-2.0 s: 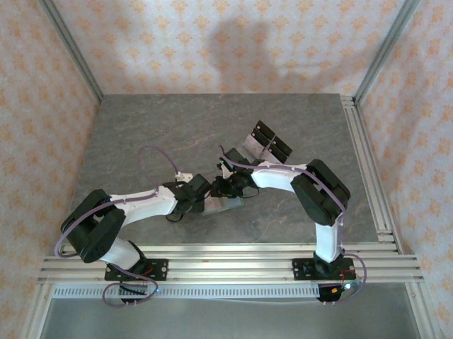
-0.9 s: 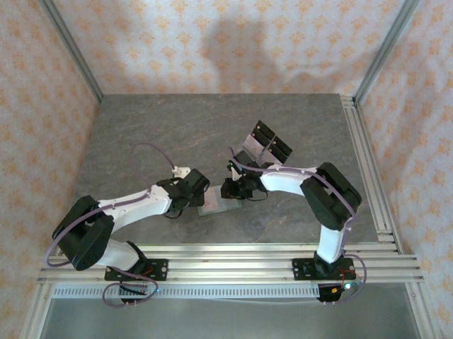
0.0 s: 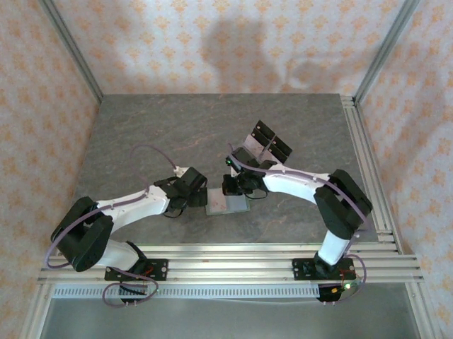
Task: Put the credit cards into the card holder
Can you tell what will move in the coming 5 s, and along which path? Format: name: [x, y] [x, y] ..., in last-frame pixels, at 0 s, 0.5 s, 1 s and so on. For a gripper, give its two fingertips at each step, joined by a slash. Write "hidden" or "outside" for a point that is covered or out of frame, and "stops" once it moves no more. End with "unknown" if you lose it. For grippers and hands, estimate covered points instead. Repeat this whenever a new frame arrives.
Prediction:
robot's right gripper: [225, 190]/[226, 190] [227, 197]/[227, 197] [227, 198]/[227, 198] [224, 199]/[224, 199] [224, 197]/[224, 197] [224, 194]/[224, 194] [224, 195]/[224, 195] [220, 195]/[220, 195] [231, 183]/[239, 182] [231, 187]/[239, 185] [231, 190]/[239, 187]

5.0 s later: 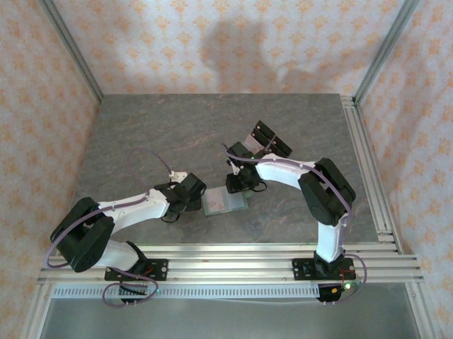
robot's left gripper: [168, 200]/[193, 199] [168, 200]/[193, 199] [170, 198]/[195, 197] [178, 196]/[202, 196] [180, 198]/[204, 198] [180, 198]/[204, 198] [183, 198]/[207, 200] [189, 199]/[213, 201] [191, 199]/[214, 201] [195, 202]/[218, 204] [196, 206]/[219, 209]
robot's right gripper: [231, 190]/[239, 187] [225, 191]/[232, 191] [220, 193]/[226, 193] [217, 190]/[224, 190] [223, 188]/[232, 187] [219, 194]/[228, 193] [214, 196]/[222, 196] stops

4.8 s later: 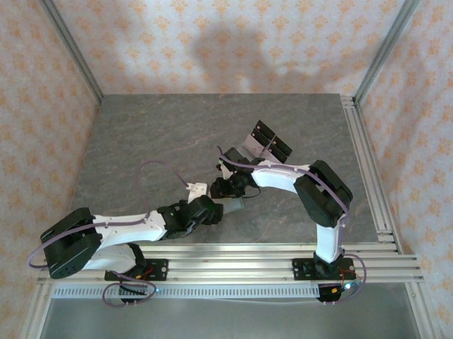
robot's left gripper: [195, 203]/[218, 206] [196, 206]/[218, 210] [196, 206]/[218, 209] [195, 205]/[218, 209] [180, 196]/[205, 195] [166, 200]/[192, 197] [169, 203]/[194, 199] [185, 193]/[209, 191] [191, 190]/[215, 189] [194, 187]/[218, 186] [194, 186]/[218, 186]
robot's right gripper: [213, 197]/[222, 196] [213, 196]/[221, 195] [218, 183]/[228, 184] [218, 191]/[227, 192] [205, 195]/[214, 197] [198, 195]/[207, 197] [228, 151]/[239, 152] [262, 157]/[271, 154] [268, 161]/[277, 158] [271, 159]/[276, 158] [268, 160]/[272, 158]

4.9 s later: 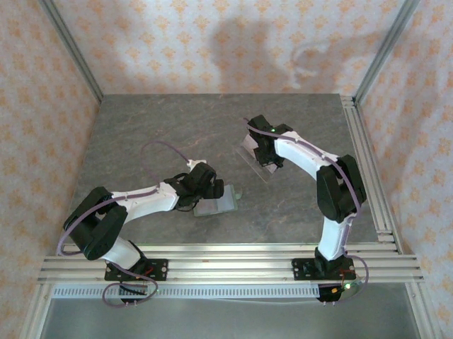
robot's right gripper: [269, 159]/[273, 158] [266, 160]/[270, 159] [265, 159]/[270, 157] [261, 149]/[266, 147] [265, 159]/[270, 158] [268, 155]/[274, 153] [267, 156]/[273, 155] [266, 159]/[272, 158] [263, 161]/[267, 160] [262, 163]/[265, 162] [264, 160]/[264, 160]

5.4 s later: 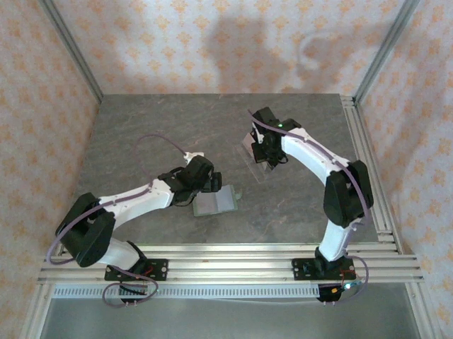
pale pink credit card: [263, 161] [239, 178] [224, 188] [219, 191] [216, 195] [215, 197] [213, 198] [211, 198] [209, 198] stops
robot's left gripper: [191, 179]/[216, 179] [179, 192]/[204, 193] [178, 200]/[203, 202] [172, 203]/[197, 203] stops
robot's right gripper: [263, 156]/[263, 156] [243, 169]/[243, 169] [225, 190]/[225, 190] [224, 190]/[224, 190] [222, 196]/[222, 196] [221, 196]/[221, 196] [220, 198]/[220, 198] [219, 198]/[219, 198] [216, 199]/[216, 199] [217, 200]/[217, 200] [212, 199]/[212, 199]

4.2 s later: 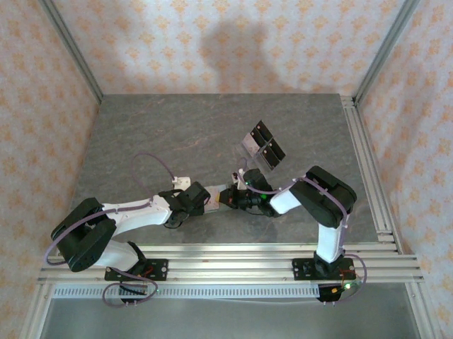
green card holder with clear sleeves: [210, 200] [210, 200] [210, 200] [210, 200] [210, 200] [210, 200] [210, 200] [210, 200] [216, 198] stops
pale pink credit card: [209, 198] [207, 199] [205, 199] [204, 199] [202, 200] [202, 200] [201, 200] [199, 201] [207, 198] stops
robot's left gripper: [171, 204]/[196, 203] [171, 204]/[196, 203] [170, 204]/[195, 203] [161, 200]/[186, 196] [155, 204]/[180, 199] [155, 210]/[180, 205] [157, 210]/[181, 205] stops
robot's right gripper: [217, 200]/[217, 200] [215, 199]/[215, 199] [212, 199]/[212, 199] [209, 197]/[216, 199] [216, 193]/[217, 193] [216, 197]/[216, 197] [211, 198]/[211, 198] [207, 199]/[208, 199] [221, 195]/[222, 195] [221, 193]/[221, 193] [218, 195]/[218, 195]

